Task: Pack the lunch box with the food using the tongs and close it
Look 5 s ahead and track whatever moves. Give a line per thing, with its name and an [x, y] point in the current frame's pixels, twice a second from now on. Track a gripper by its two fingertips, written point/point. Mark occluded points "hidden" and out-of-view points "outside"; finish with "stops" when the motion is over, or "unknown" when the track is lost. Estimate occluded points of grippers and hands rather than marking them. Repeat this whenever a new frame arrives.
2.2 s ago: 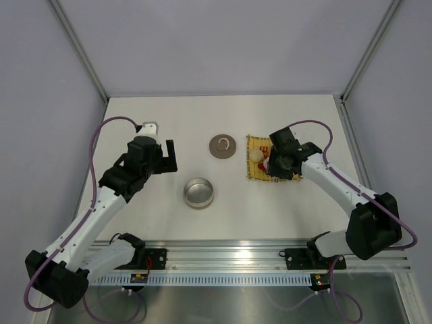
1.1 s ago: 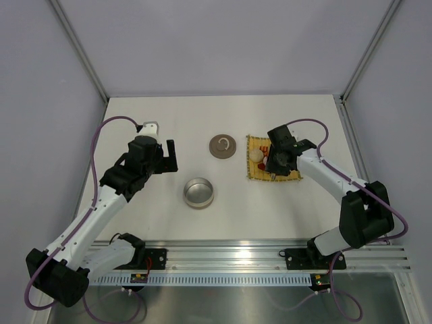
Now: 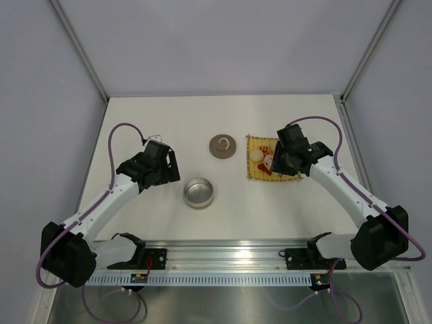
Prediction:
round metal lunch box: [198, 193] [198, 193] [202, 192] [220, 186] [226, 186] stops
pink-tipped tongs: [274, 167] [273, 167] [273, 167] [267, 167] [249, 173] [238, 182] [235, 187] [236, 185] [242, 178] [261, 171] [264, 166]
white and orange sushi piece: [271, 159] [270, 159] [269, 159] [263, 159] [243, 166] [230, 177] [228, 183] [230, 186] stops
robot's left gripper: [156, 180]/[176, 176] [168, 205]/[168, 205] [188, 197]/[188, 197] [204, 184]/[204, 183] [207, 182]/[207, 182] [193, 171]/[193, 171] [191, 176]/[192, 176] stops
robot's right gripper: [272, 170]/[280, 171] [271, 169]/[279, 171] [271, 169]/[278, 171] [265, 170]/[273, 171] [245, 174]/[253, 174] [235, 187]/[243, 185] [233, 191]/[240, 189] [231, 190]/[241, 189] [239, 176]/[247, 175] [263, 175]/[270, 175] [261, 171]/[269, 171]

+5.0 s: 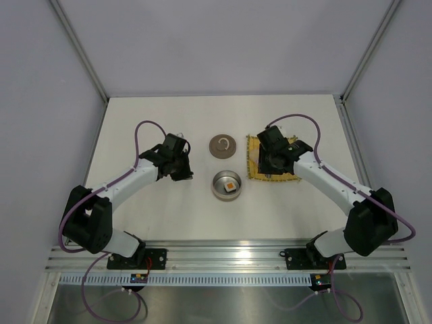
pink-tipped tongs: [264, 166] [260, 161] [259, 160] [259, 160] [262, 157] [259, 162] [242, 180] [233, 188] [232, 188] [233, 179] [251, 167]
round cream bun: [256, 155] [256, 155] hidden hidden [260, 149] [254, 154] [232, 173] [222, 182] stops
robot's right gripper: [261, 171]/[269, 171] [258, 163]/[266, 163] [256, 163]/[263, 164] [257, 162]/[263, 163] [260, 158]/[266, 159] [260, 161]/[267, 161] [240, 183]/[246, 182] [230, 191]/[236, 190] [228, 191]/[237, 189] [230, 186]/[237, 184] [246, 166]/[253, 166]

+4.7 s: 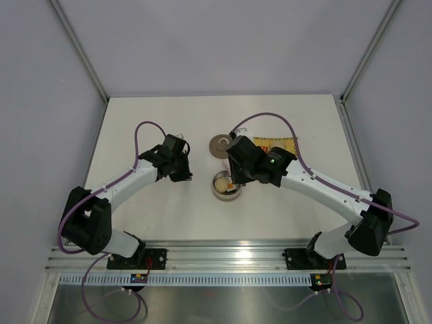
pink-tipped tongs: [234, 174] [266, 160] [267, 156] [266, 153] [266, 153] [266, 154] [266, 152] [253, 168] [245, 180] [243, 184] [240, 184]
red striped meat piece: [264, 150] [264, 150] [264, 150] hidden hidden [262, 149] [262, 145] [247, 159] [238, 172] [235, 178] [233, 179]
robot's right gripper: [233, 177]/[240, 176] [266, 161]/[274, 162] [264, 161]/[273, 162] [263, 155]/[272, 156] [263, 155]/[272, 155] [263, 155]/[269, 155] [265, 149]/[271, 150] [247, 171]/[254, 171] [243, 185]/[249, 184] [241, 187]/[248, 186] [239, 187]/[246, 186]

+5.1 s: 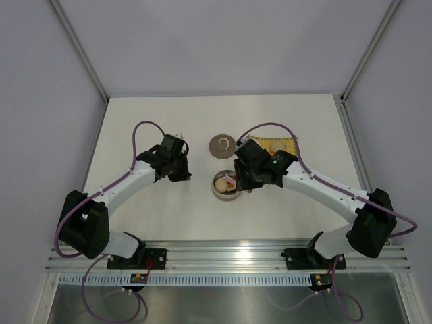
pink-tipped tongs: [240, 184] [240, 184] [242, 178] [240, 188] [238, 185] [236, 178] [252, 173] [280, 166] [276, 162] [212, 165] [197, 171]
robot's left gripper: [189, 178]/[189, 178] [189, 177]/[190, 177] [190, 177]/[190, 177] [190, 178]/[190, 178] [190, 179]/[190, 179] [190, 179]/[190, 179] [189, 178]/[189, 178] [189, 178]/[189, 178] [189, 178]/[189, 178] [160, 167]/[160, 167] [155, 169]/[156, 169]
robot's right gripper: [238, 187]/[245, 186] [237, 187]/[246, 185] [241, 181]/[248, 180] [239, 192]/[245, 191] [237, 187]/[242, 186] [234, 181]/[239, 180] [246, 175]/[251, 174] [278, 169]/[283, 169] [278, 166]/[284, 167] [214, 170]/[218, 168] [190, 176]/[195, 174]

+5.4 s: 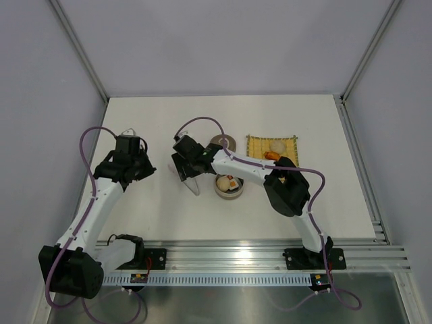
round brown lid: [222, 146] [222, 146] [222, 146] [222, 146] [223, 145] [226, 151] [227, 169] [227, 180] stops
robot's right gripper: [183, 176]/[197, 170] [210, 139]/[225, 136] [222, 141]/[237, 139] [223, 140]/[232, 139] [225, 143]/[225, 143] [227, 140]/[227, 140] [233, 171]/[233, 171] [228, 178]/[228, 178] stops

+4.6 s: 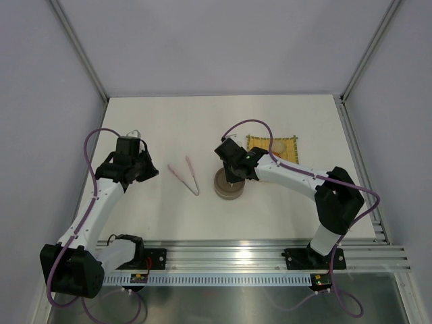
round brown lid: [229, 182] [228, 181] [228, 181] [227, 179] [228, 184] [230, 187] [226, 185] [221, 184] [220, 184] [222, 181] [223, 181]
robot's left gripper: [157, 172]/[157, 172] [157, 172]/[157, 172] [158, 172]/[158, 172] [158, 172]/[158, 172] [158, 172]/[158, 172] [158, 172]/[158, 172] [159, 172]/[159, 172] [164, 171]/[164, 171] [196, 180]/[196, 180] [208, 182]/[208, 182] [203, 182]/[203, 182]
robot's right gripper: [231, 179]/[231, 179] [231, 178]/[231, 178] [230, 178]/[230, 178] [228, 176]/[228, 176] [229, 177]/[229, 177] [232, 183]/[232, 183] [227, 182]/[227, 182] [216, 183]/[219, 182] [223, 177]/[223, 177] [226, 188]/[226, 188] [222, 186]/[222, 186]

